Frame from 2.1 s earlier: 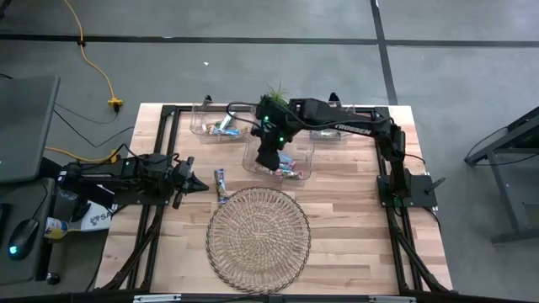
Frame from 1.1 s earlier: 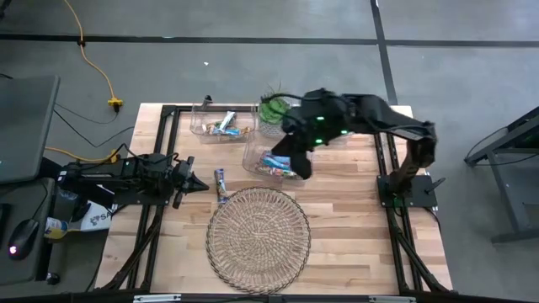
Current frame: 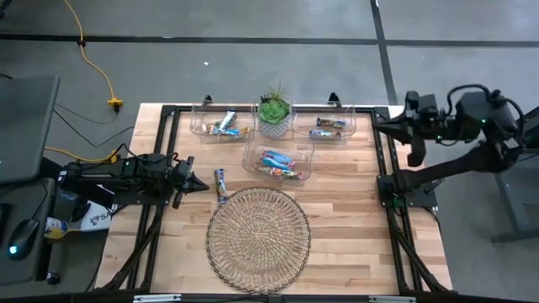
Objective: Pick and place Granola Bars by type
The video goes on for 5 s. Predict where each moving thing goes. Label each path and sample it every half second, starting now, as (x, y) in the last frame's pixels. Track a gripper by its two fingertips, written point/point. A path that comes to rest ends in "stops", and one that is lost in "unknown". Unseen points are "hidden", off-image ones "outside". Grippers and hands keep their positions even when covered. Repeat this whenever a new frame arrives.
robot's left gripper: (209, 189)/(209, 189) (209, 189)/(209, 189) (209, 189)/(209, 189) (212, 179)/(212, 179) (212, 179)/(212, 179) (212, 179)/(212, 179) (212, 177)/(212, 177) (211, 160)/(211, 160) (210, 158)/(210, 158) (211, 169)/(211, 169) (212, 187)/(220, 187)
robot's right gripper: (370, 126)/(370, 126) (374, 142)/(374, 142) (365, 152)/(365, 152) (352, 156)/(352, 156) (347, 162)/(347, 162) (340, 171)/(340, 171) (338, 178)/(338, 178) stops

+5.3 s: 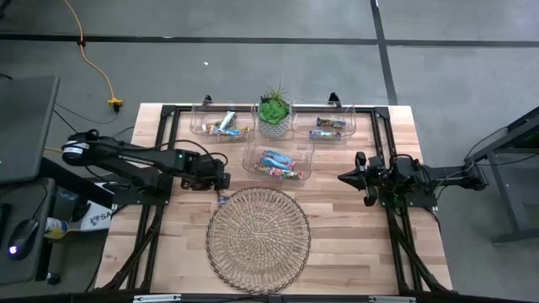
robot's left gripper: (210, 189)/(221, 189) (212, 183)/(224, 182) (212, 179)/(224, 178) (212, 183)/(224, 182) (213, 183)/(221, 183) (214, 183)/(220, 182) (223, 180)/(229, 180) (223, 178)/(229, 178) (225, 181)/(231, 182) (226, 182)/(230, 182) (230, 179)/(232, 179)

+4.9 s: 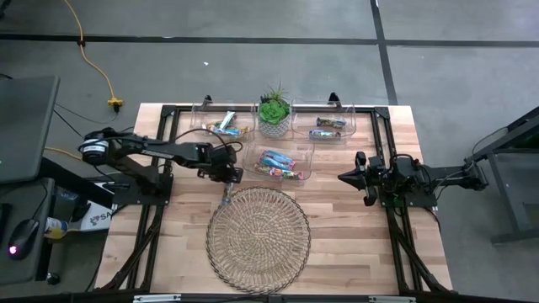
blue and white granola bar: (229, 186) (239, 175) (258, 154) (277, 137) (301, 122) (325, 108) (330, 105) (330, 106) (331, 111) (330, 116) (330, 121)
robot's left gripper: (229, 181)/(231, 181) (246, 165)/(248, 165) (257, 147)/(258, 148) (285, 120)/(286, 123) (313, 100)/(313, 103) (328, 99)/(329, 102) (324, 101)/(324, 105) (324, 100)/(324, 103) (324, 109)/(324, 112) (323, 116)/(323, 119) (322, 118)/(322, 120)

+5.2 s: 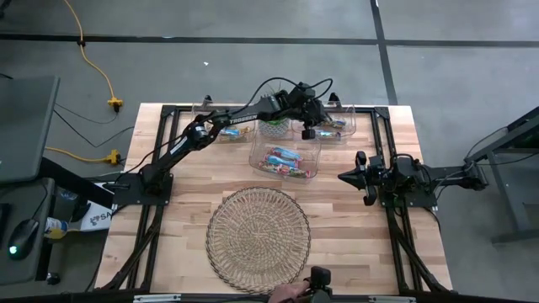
blue and white granola bar: (329, 123) (329, 123) (329, 123) (320, 127) stops
robot's left gripper: (322, 118)/(322, 120) (322, 117)/(322, 120) (322, 118)/(322, 120) (320, 114)/(321, 121) (321, 112)/(322, 120) (327, 97)/(328, 104) (320, 84)/(321, 91) (297, 74)/(297, 82) (268, 74)/(269, 84) (235, 81)/(237, 91) (216, 102)/(218, 110)

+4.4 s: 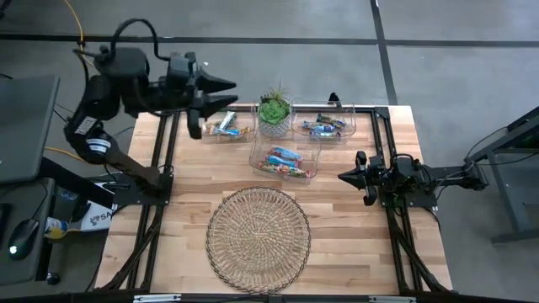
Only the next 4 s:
robot's left gripper: (239, 77)/(241, 87) (222, 97)/(224, 106) (196, 117)/(197, 123) (194, 133)/(195, 139) (204, 157)/(202, 164) (211, 169)/(210, 173) (214, 177)/(213, 179) (214, 175)/(214, 175) (214, 174)/(214, 175)

